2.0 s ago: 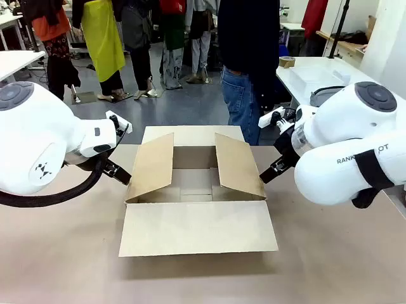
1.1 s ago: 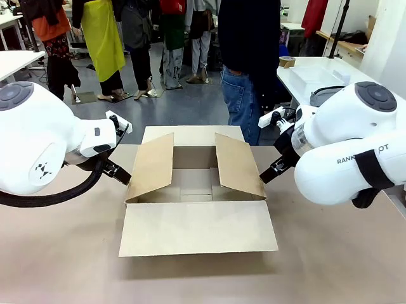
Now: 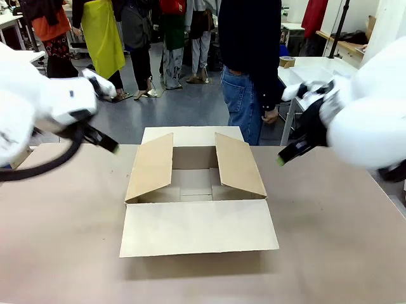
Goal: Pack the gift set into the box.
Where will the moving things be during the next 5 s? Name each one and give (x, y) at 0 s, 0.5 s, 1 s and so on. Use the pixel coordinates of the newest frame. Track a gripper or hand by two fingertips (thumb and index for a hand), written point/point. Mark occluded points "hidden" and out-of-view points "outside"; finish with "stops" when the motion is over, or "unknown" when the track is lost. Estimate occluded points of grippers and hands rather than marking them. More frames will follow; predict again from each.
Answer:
gray zippered pencil case: hidden (334, 98) (334, 98) (337, 80) (325, 78) (318, 79) stops
white pen with black cap: hidden (363, 99) (363, 99) (363, 99) (363, 99) (356, 94) (342, 86) (329, 78) hidden hidden hidden
hand on the left: (275, 120)/(268, 123) (290, 80)/(283, 82) (330, 91)/(342, 91) (343, 76)/(351, 76) (329, 73)/(335, 74) (322, 74)/(328, 75) (324, 75)/(330, 75) (325, 75)/(332, 76) (332, 78)/(339, 79) (342, 82)/(348, 85) (352, 87)/(358, 91)
robot's left gripper: (111, 145)/(86, 130) (59, 121)/(46, 113) outside outside (18, 148)/(24, 160) (66, 142)/(63, 151) (102, 119)/(87, 133) (167, 117)/(140, 130) (173, 131)/(143, 142) (183, 146)/(148, 147) (198, 151)/(165, 149)
robot's right gripper: (308, 148)/(284, 158) (395, 144)/(373, 130) outside outside (394, 149)/(379, 125) (343, 146)/(324, 126) (349, 154)/(333, 133) (337, 166)/(321, 144) stops

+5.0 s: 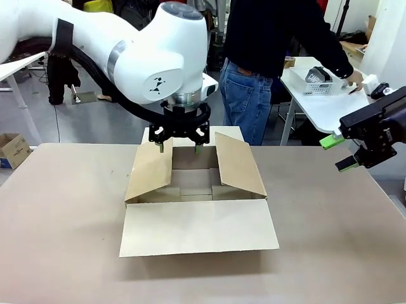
black and red pen: (353, 91) (354, 81) (341, 81) (327, 81) hidden hidden hidden hidden hidden hidden hidden
small white rectangular device: (341, 78) (341, 78) (341, 78) (341, 78) (341, 78) (341, 78) (336, 74) (322, 63) hidden hidden hidden
hand on the left: (352, 87)/(358, 91) (355, 81)/(362, 81) (341, 80)/(347, 81) (326, 79)/(332, 82) (329, 73)/(334, 76) (342, 74)/(350, 76) (337, 72)/(345, 75) (324, 60)/(330, 63) outside outside outside
robot's left gripper: (198, 151)/(165, 149) (184, 150)/(152, 149) (187, 151)/(155, 150) (179, 164)/(148, 161) (165, 156)/(133, 150) (143, 146)/(109, 143) (120, 148)/(86, 150) (113, 157)/(84, 161) (116, 154)/(86, 157) stops
robot's right gripper: (337, 168)/(322, 146) (338, 168)/(322, 146) (338, 168)/(322, 146) (338, 168)/(322, 146) (338, 168)/(322, 146) (338, 168)/(323, 146) (338, 168)/(323, 146) (338, 168)/(323, 146) (309, 160)/(286, 144) (225, 168)/(190, 168) (241, 165)/(206, 168)

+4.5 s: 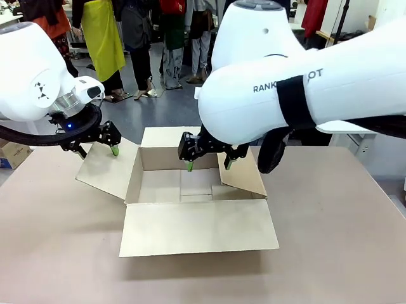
white plastic basket: hidden hidden hidden (315, 81) hidden (301, 56) (294, 60) (283, 65) (277, 73) (269, 75) (243, 83)
gray zippered pencil case: hidden hidden hidden hidden hidden hidden hidden hidden (284, 70) (271, 72) (244, 80)
small white rectangular device: hidden hidden hidden hidden hidden hidden hidden hidden (266, 66) (261, 67) (242, 72)
hand on the left: outside outside outside (310, 78)/(318, 82) (309, 45)/(313, 52) (300, 42)/(298, 49) (282, 50)/(279, 58) (262, 54)/(262, 63) (244, 59)/(247, 69) (232, 60)/(231, 70) (208, 63)/(199, 71)
hand on the right: outside outside outside outside (298, 27)/(306, 30) (302, 33)/(312, 34) (301, 41)/(313, 42) (294, 49)/(309, 50) (289, 58)/(307, 62) (286, 60)/(301, 67) (280, 71)/(287, 80)
robot's right gripper: (225, 168)/(190, 168) (241, 165)/(206, 168) (238, 152)/(206, 157) (235, 151)/(203, 155) (240, 157)/(208, 161) (245, 164)/(215, 169) (257, 149)/(225, 155) (286, 138)/(253, 138) (309, 160)/(281, 152) (308, 166)/(281, 156) (309, 164)/(281, 155)

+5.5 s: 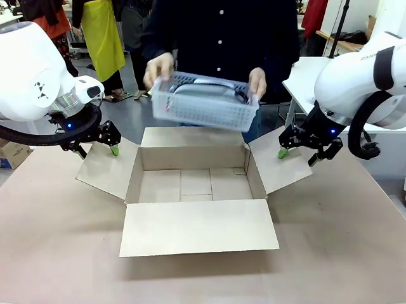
white plastic basket: (205, 101) (194, 152) (194, 178) (193, 184) (193, 184) (193, 184) (193, 184) (193, 184) (193, 184) hidden hidden
gray zippered pencil case: (206, 99) (196, 156) (196, 187) (196, 193) (196, 193) (196, 193) (196, 193) (196, 193) (196, 193) hidden hidden
white pen with black cap: hidden (159, 153) (159, 183) (159, 189) (159, 189) (159, 189) (159, 189) (159, 189) hidden hidden hidden
black and red pen: (169, 101) (153, 153) (152, 183) (152, 189) (152, 189) (152, 189) (152, 189) (152, 189) hidden hidden hidden
small white rectangular device: (211, 87) (201, 137) (200, 165) (199, 170) (199, 170) (199, 170) (199, 170) (199, 170) (199, 170) hidden hidden
hand on the left: (166, 79)/(154, 87) (156, 130)/(139, 138) (163, 159)/(138, 171) (206, 101)/(204, 108) outside outside (156, 129)/(149, 139) (114, 120)/(125, 139) (145, 168)/(143, 179) (151, 182)/(145, 200) (159, 171)/(145, 191)
hand on the right: (253, 91)/(259, 99) (239, 136)/(251, 148) (232, 156)/(251, 175) (218, 104)/(219, 111) (245, 139)/(250, 145) (244, 139)/(249, 146) (246, 140)/(251, 144) (278, 112)/(266, 129) (236, 146)/(244, 150) (233, 147)/(241, 146) (216, 157)/(218, 158)
robot's left gripper: (115, 153)/(85, 157) (115, 153)/(85, 157) (115, 153)/(85, 157) (115, 153)/(85, 157) (116, 151)/(86, 156) (23, 115)/(21, 140) outside/(12, 155) outside/(8, 148) stops
robot's right gripper: (309, 164)/(281, 155) (309, 164)/(281, 155) (309, 164)/(281, 155) (309, 164)/(281, 155) (309, 162)/(281, 152) (386, 138)/(383, 103) (402, 161)/(405, 124) (403, 154)/outside stops

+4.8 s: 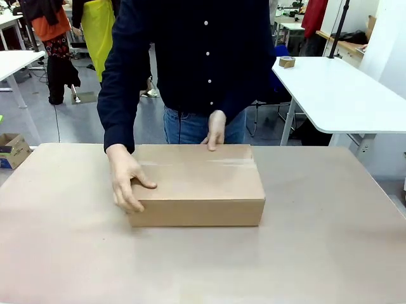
hand on the left: (156, 186)/(143, 210) (164, 148)/(148, 163) (167, 147)/(150, 159) stops
hand on the right: (212, 149)/(202, 144) (223, 168)/(242, 179) (221, 172)/(240, 186) (219, 156)/(237, 171) (217, 144)/(235, 160) stops
robot's left gripper: outside/(8, 150) outside/(8, 150) outside/(8, 150) (40, 117)/(58, 134) (72, 147)/(102, 146) (74, 138)/(98, 141) (131, 145)/(146, 125) (141, 151)/(153, 128) (161, 154)/(162, 135) (166, 181)/(172, 160) (166, 174)/(170, 153)
robot's right gripper: (404, 154)/outside (404, 154)/outside (404, 154)/outside (346, 152)/(346, 124) (281, 161)/(282, 148) (282, 159)/(284, 144) (228, 156)/(229, 164) (217, 157)/(219, 170) (218, 160)/(224, 180) (216, 158)/(219, 175) (215, 158)/(217, 175)

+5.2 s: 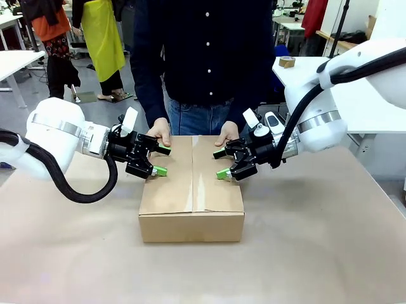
roll of brown tape: (287, 62) (287, 62) (287, 62) (292, 61) (275, 59) (230, 80) (213, 90) (206, 98) (200, 104) (200, 110) (199, 111)
hand on the left: (167, 146)/(150, 158) (208, 138)/(198, 148) (235, 128)/(228, 134) (251, 114)/(245, 119) (276, 62)/(274, 71) (231, 72)/(230, 81) (193, 76)/(194, 83) (197, 99)/(193, 110) (196, 208)/(191, 213) (196, 224)/(191, 231) (192, 225)/(188, 232)
hand on the right: (217, 144)/(235, 158) (232, 129)/(242, 137) (265, 85)/(273, 86) (289, 55)/(296, 55) (281, 54)/(278, 63) (231, 67)/(233, 76) (211, 72)/(216, 82) (210, 81)/(216, 95) (199, 101)/(207, 114) (197, 110)/(207, 121) (195, 110)/(206, 122)

